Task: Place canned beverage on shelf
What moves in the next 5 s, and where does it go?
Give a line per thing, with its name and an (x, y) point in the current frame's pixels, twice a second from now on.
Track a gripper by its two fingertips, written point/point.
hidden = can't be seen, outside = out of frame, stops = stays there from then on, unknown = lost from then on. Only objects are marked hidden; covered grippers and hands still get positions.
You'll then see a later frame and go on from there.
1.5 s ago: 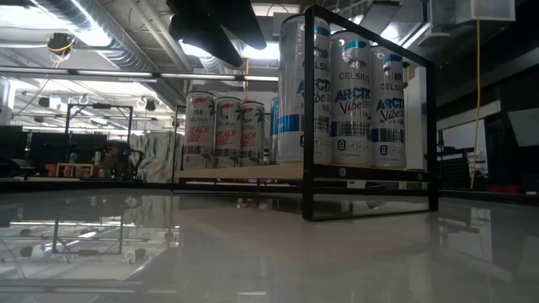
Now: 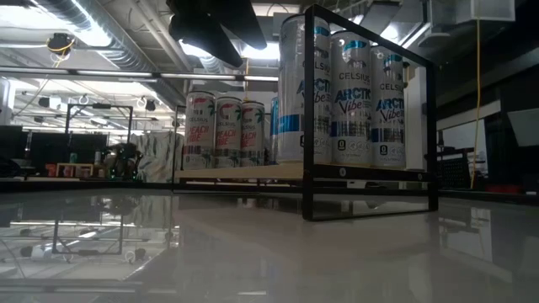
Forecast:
robot's left gripper: (242, 65)/(263, 51) (241, 66)/(261, 53) (227, 74)/(243, 70) (226, 75)/(242, 71) (226, 75)/(242, 71) (225, 75)/(241, 71) (226, 74)/(242, 71) (230, 79)/(249, 79) (236, 84)/(259, 85) (242, 83)/(267, 81) (243, 83)/(267, 81)
robot's right gripper: outside outside (323, 16)/(302, 27) (313, 55)/(292, 64) (308, 76)/(286, 84) stops

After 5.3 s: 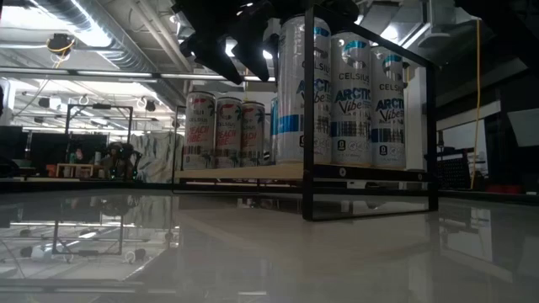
robot's left gripper: (243, 83)/(267, 81) (243, 81)/(267, 80) (257, 23)/(279, 6) outside outside (267, 12)/outside (139, 2)/outside outside outside outside outside
robot's right gripper: (310, 71)/(280, 86) (314, 56)/(284, 69) (333, 16)/(305, 35) (333, 22)/(309, 32) (319, 8)/(294, 25) outside/(273, 12) outside outside outside/(403, 4) outside/(414, 30) outside/(411, 28)

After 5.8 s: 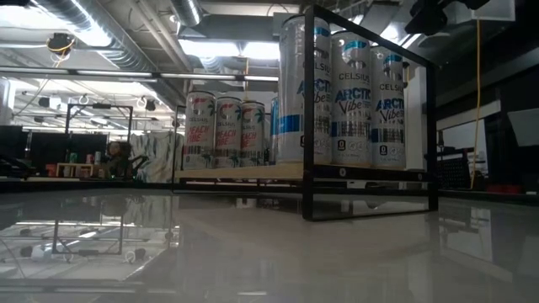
blue Red Bull can: hidden (2, 122) (92, 106) (188, 91) (226, 102) (244, 121) (247, 123) (249, 126) stops
robot's left gripper: outside outside (89, 78)/(98, 69) (188, 72)/(195, 63) (213, 82)/(219, 74) (241, 105)/(245, 100) (244, 111)/(248, 106) (245, 111)/(249, 107) (248, 112)/(254, 107) (259, 110)/(268, 105) (259, 109)/(269, 106)

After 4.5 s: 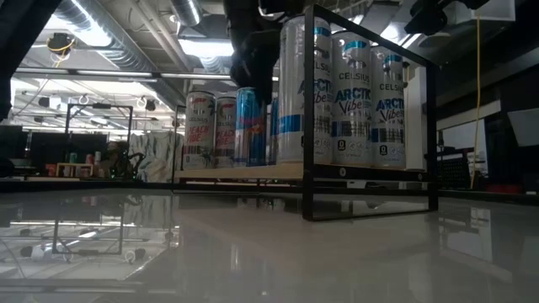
robot's left gripper: (258, 111)/(267, 106) (260, 109)/(269, 106) (262, 80)/(272, 73) (249, 39)/(257, 23) outside outside outside outside outside outside outside
robot's right gripper: outside/(411, 28) outside/(411, 28) outside/(411, 28) outside/(411, 28) outside/(412, 29) outside/(421, 39) (475, 16)/(424, 53) stops

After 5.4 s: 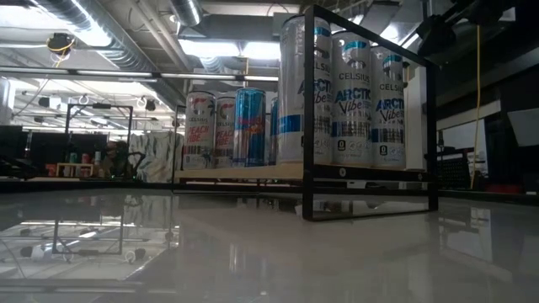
blue Red Bull can: hidden hidden (97, 69) (135, 75) (183, 82) (212, 91) (211, 103) (211, 115) (211, 124) (214, 123) (218, 123)
robot's left gripper: outside outside (23, 39)/(32, 22) (166, 85)/(185, 76) (187, 91)/(207, 81) (192, 66)/(211, 55) (189, 83)/(207, 76) (195, 91)/(212, 86) (198, 108)/(213, 105) (202, 109)/(216, 105) (206, 110)/(221, 105)

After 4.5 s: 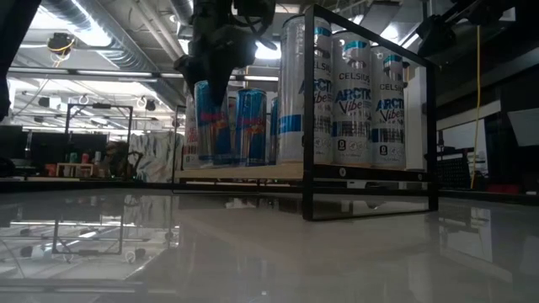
robot's left gripper: (202, 109)/(216, 105) (206, 110)/(221, 105) (215, 110)/(229, 105) (215, 110)/(226, 108) (217, 110)/(224, 107) (216, 110)/(225, 106) (213, 90)/(223, 82) (198, 54)/(201, 33) (195, 23)/(194, 5) (193, 63)/(191, 51) (195, 113)/(192, 107)
robot's right gripper: (476, 17)/(425, 54) (476, 17)/(425, 54) (476, 17)/(425, 54) (476, 17)/(425, 54) (476, 17)/(425, 54) (476, 17)/(425, 54) (474, 16)/(424, 53) outside/(426, 22) outside outside outside

